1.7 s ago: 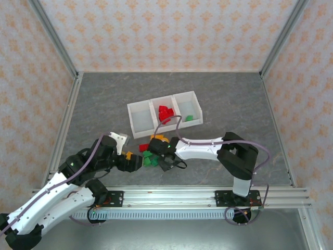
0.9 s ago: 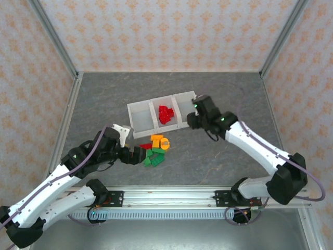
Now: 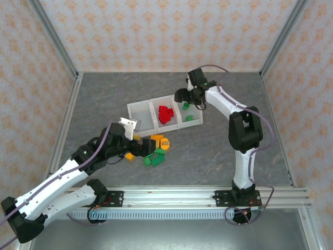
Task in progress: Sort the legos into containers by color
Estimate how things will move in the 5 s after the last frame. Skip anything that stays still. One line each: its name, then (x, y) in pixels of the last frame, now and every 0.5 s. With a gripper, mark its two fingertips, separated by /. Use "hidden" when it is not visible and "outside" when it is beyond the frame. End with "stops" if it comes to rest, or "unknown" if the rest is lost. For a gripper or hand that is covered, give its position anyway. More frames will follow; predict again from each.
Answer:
rounded orange brick: (165, 143) (165, 143) (165, 143) (165, 143) (166, 144) (164, 139) (158, 123) (151, 108) (144, 116) (139, 117) (137, 116)
robot's left gripper: (140, 137)/(156, 142) (130, 140)/(148, 143) (121, 149)/(140, 152) (120, 151)/(138, 155) (119, 151)/(137, 155) (120, 152)/(138, 156) (120, 152)/(138, 156) (120, 152)/(138, 156) (118, 151)/(136, 154) stops
robot's right gripper: (177, 99)/(189, 101) (173, 111)/(190, 111) (165, 141)/(183, 137) (163, 143)/(177, 140) (161, 144)/(174, 142) (166, 142)/(176, 140) (170, 141)/(176, 139) (154, 105)/(162, 104) (138, 111)/(145, 110) (133, 112)/(149, 108) (149, 120)/(168, 116)

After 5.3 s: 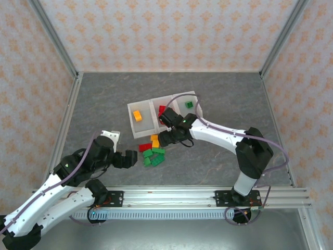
narrow green brick: (158, 151) (158, 151) hidden hidden hidden hidden (167, 151) (167, 150) (168, 150) hidden (184, 107)
robot's right gripper: (163, 142)/(176, 137) (160, 149)/(170, 143) (157, 155)/(164, 149) (156, 152)/(161, 148) (163, 152)/(167, 148) (163, 153)/(171, 146) (162, 148)/(168, 144) (164, 146)/(167, 144) (166, 138)/(169, 137) (188, 102)/(190, 101) (182, 101)/(185, 100)

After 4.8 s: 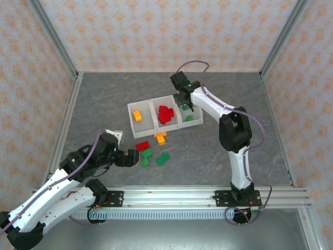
large green brick: (162, 159) (162, 159) (162, 159) (162, 159) (162, 159) hidden (168, 158) (169, 157) (172, 156) (172, 153) (170, 144)
robot's right gripper: (183, 101)/(185, 100) (179, 103)/(186, 101) (180, 109)/(195, 107) (174, 137)/(192, 138) (159, 154)/(175, 155) (158, 158)/(170, 160) (165, 153)/(176, 154) (170, 149)/(183, 149) (172, 149)/(180, 149) (174, 149)/(179, 148) (175, 118)/(180, 117)

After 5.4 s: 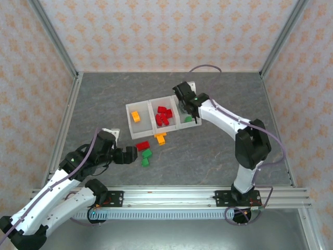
robot's left gripper: (117, 150)/(135, 151) (117, 151)/(136, 152) (119, 152)/(138, 152) (142, 150)/(161, 152) (157, 145)/(173, 144) (156, 142)/(171, 139) (154, 140)/(167, 138) (158, 139)/(166, 138) (158, 138)/(164, 137) (158, 125)/(164, 124) (136, 117)/(142, 115)
robot's right gripper: (189, 103)/(194, 102) (183, 101)/(188, 100) (180, 102)/(192, 99) (187, 103)/(204, 103) (195, 121)/(213, 121) (197, 123)/(215, 123) (189, 127)/(206, 126) (191, 131)/(207, 130) (194, 134)/(210, 133) stops

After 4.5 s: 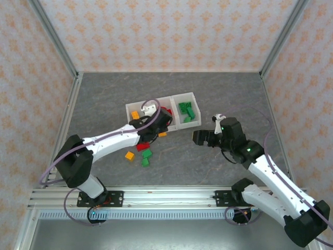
rounded orange brick: (135, 117) hidden hidden hidden hidden (136, 108) (137, 108) (137, 108) (137, 108) hidden hidden
square orange brick: hidden hidden (138, 128) hidden hidden hidden hidden hidden (139, 117) stops
robot's left gripper: (155, 123)/(161, 122) (134, 116)/(139, 114) (133, 112)/(145, 108) (132, 121)/(150, 115) (148, 138)/(165, 136) (148, 130)/(165, 127) (153, 130)/(170, 128) (151, 134)/(168, 129) (152, 135)/(166, 131) (152, 134)/(162, 132) (144, 124)/(154, 121)

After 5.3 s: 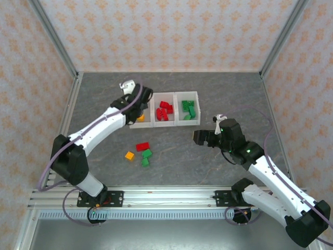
robot's left gripper: (128, 102)/(139, 99) (135, 90)/(145, 89) (134, 96)/(144, 95) (132, 98)/(149, 96) (134, 100)/(154, 98) (133, 135)/(152, 132) (132, 144)/(148, 141) (135, 146)/(148, 144) (138, 144)/(148, 142) (152, 109)/(163, 107) (156, 98)/(166, 96)

